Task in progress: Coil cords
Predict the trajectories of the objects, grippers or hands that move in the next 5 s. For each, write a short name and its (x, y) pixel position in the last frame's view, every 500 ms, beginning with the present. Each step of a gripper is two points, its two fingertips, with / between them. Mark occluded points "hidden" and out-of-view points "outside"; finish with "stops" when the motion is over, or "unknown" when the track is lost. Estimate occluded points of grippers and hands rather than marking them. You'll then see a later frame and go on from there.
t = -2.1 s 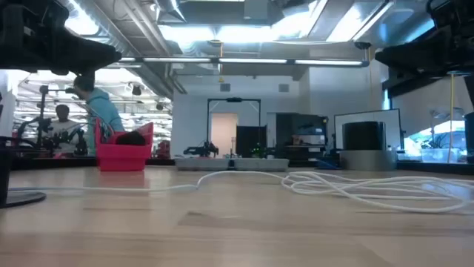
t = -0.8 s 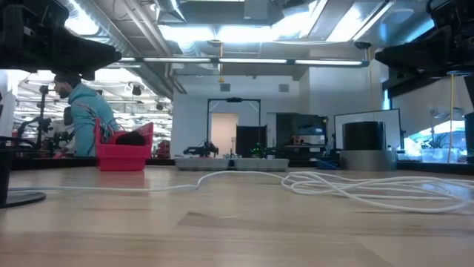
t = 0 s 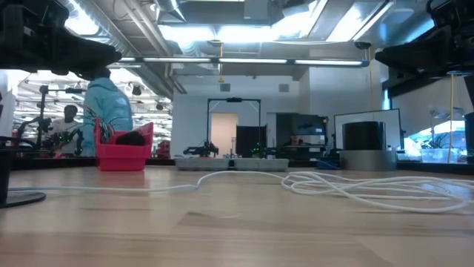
robot's left gripper: (120, 57)/(115, 54) (120, 57)/(115, 54) (120, 32)/(114, 24) (120, 23)/(115, 15) (124, 8)/outside outside outside (132, 84)/(116, 84) (166, 75)/(159, 78) (192, 57)/(190, 60) (220, 36)/(219, 36)
robot's right gripper: (383, 55)/(376, 58) (383, 55)/(376, 58) (381, 51)/(375, 56) (371, 53)/(369, 59) (369, 60)/(368, 65) (370, 56)/(368, 61) (370, 59)/(368, 64) (370, 60)/(368, 64) stops

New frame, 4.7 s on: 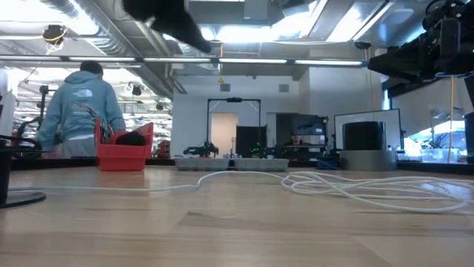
black spool: (4, 177) (4, 177) (4, 177) (4, 177) (1, 181) (0, 187) (1, 187) (81, 133) (161, 79) (220, 44) (246, 36)
white cord: (342, 188) (342, 188) (342, 188) (342, 188) (341, 188) (340, 188) (340, 188) (344, 187) (347, 185) (350, 184) (352, 183)
robot's left gripper: (211, 47)/(212, 49) (216, 46)/(211, 50) (221, 70)/(216, 77) (155, 76)/(144, 81) outside outside outside (62, 150)/(58, 153) (170, 33)/(170, 33) (238, 25)/(238, 25) (247, 27)/(247, 27)
robot's right gripper: (370, 63)/(368, 67) (370, 63)/(368, 67) (370, 63)/(368, 67) (370, 63)/(368, 67) (370, 63)/(368, 67) (370, 63)/(368, 67) (370, 63)/(368, 67) (370, 63)/(368, 67) (370, 59)/(368, 64) (372, 43)/(369, 51) (330, 54)/(329, 58)

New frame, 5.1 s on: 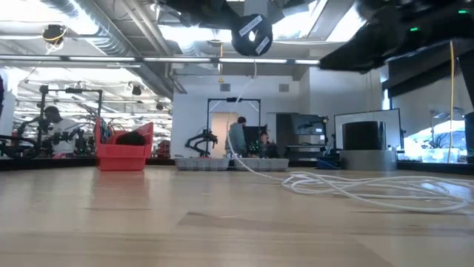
black spool: (252, 35) (250, 30) (249, 29) (246, 31) (241, 47) (250, 59) (255, 57) (257, 50) (256, 40) (257, 35) (258, 35)
robot's left gripper: (245, 26)/(245, 26) (245, 17)/(245, 17) (244, 15)/(244, 15) (235, 16)/(235, 16) (236, 38)/(236, 38) (243, 54)/(243, 54) (248, 49)/(248, 49) (250, 43)/(250, 43) (246, 28)/(246, 28) (246, 32)/(246, 32) (246, 32)/(246, 32)
robot's right gripper: (316, 65)/(316, 67) (254, 85)/(256, 92) (234, 85)/(237, 91) (264, 93)/(264, 93) (279, 48)/(280, 48) (264, 27)/(264, 28) (244, 32)/(244, 32) (238, 71)/(238, 71) (245, 81)/(246, 82) (308, 68)/(307, 71) (265, 91)/(267, 95)

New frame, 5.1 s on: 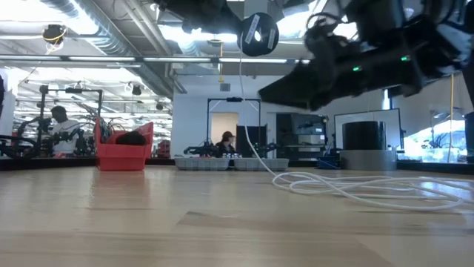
black spool: (258, 35) (258, 35) (255, 27) (249, 34) (255, 49) (269, 47) (265, 40) (264, 36) (264, 32) (264, 28) (263, 33)
white cord: (350, 181) (350, 181) (352, 180) (357, 175) (355, 171) (346, 175) (343, 179) (345, 179) (347, 179) (349, 179) (354, 176)
robot's left gripper: (246, 32)/(246, 32) (246, 33)/(246, 33) (245, 25)/(245, 25) (235, 33)/(235, 33) (245, 47)/(245, 47) (258, 44)/(258, 44) (256, 32)/(256, 32) (253, 26)/(253, 26) stops
robot's right gripper: (256, 95)/(259, 99) (238, 107)/(243, 107) (263, 114)/(264, 114) (297, 62)/(298, 62) (277, 19)/(277, 19) (245, 17)/(245, 17) (255, 78)/(255, 79) (265, 66)/(268, 66) (294, 85)/(296, 84) (253, 113)/(258, 114) (256, 114)/(257, 114)

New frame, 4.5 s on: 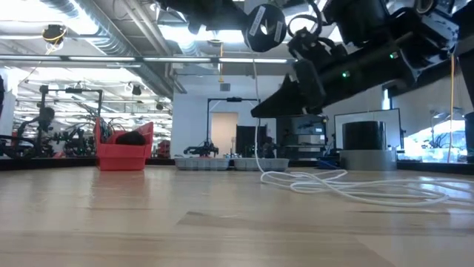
black spool: (264, 28) (262, 33) (260, 38) (262, 46) (268, 51) (271, 43) (270, 31) (267, 27) stops
white cord: (350, 179) (354, 176) (358, 172) (358, 169) (349, 170) (343, 174) (344, 178) (352, 177) stops
robot's left gripper: (253, 26)/(253, 26) (253, 25)/(253, 25) (249, 21)/(249, 21) (251, 45)/(251, 45) (257, 47)/(257, 47) (260, 46)/(260, 46) (258, 26)/(258, 26) stops
robot's right gripper: (251, 112)/(256, 113) (257, 112)/(258, 112) (307, 90)/(307, 90) (299, 22)/(299, 22) (272, 18)/(272, 18) (243, 29)/(243, 29) (266, 85)/(266, 85) (282, 75)/(283, 75) (315, 73)/(314, 75) (259, 118)/(262, 120) (251, 127)/(251, 127)

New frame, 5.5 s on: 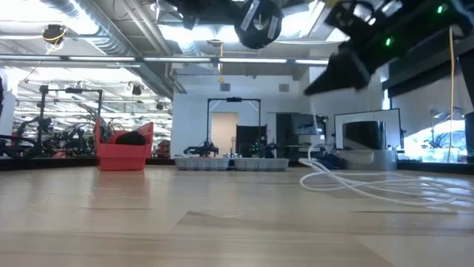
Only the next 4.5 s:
black spool: (258, 24) (261, 53) (262, 66) (266, 52) (267, 44) (265, 47) (265, 42) (267, 30) (265, 32) (258, 31)
white cord: (363, 172) (360, 162) (353, 162) (346, 169) (342, 173) (338, 175) (338, 176) (341, 176) (344, 174) (355, 167)
robot's left gripper: (247, 22)/(247, 22) (250, 50)/(250, 50) (253, 62)/(253, 62) (259, 47)/(259, 47) (258, 30)/(258, 30) (257, 33)/(257, 33) (259, 19)/(259, 19) (259, 25)/(259, 25) (259, 25)/(259, 25) (250, 24)/(250, 24)
robot's right gripper: (306, 90)/(306, 90) (301, 33)/(302, 33) (276, 37)/(276, 37) (239, 55)/(239, 55) (258, 82)/(258, 82) (255, 109)/(255, 109) (253, 114)/(256, 113) (256, 110)/(259, 109) (260, 118)/(260, 118) (298, 93)/(298, 93)

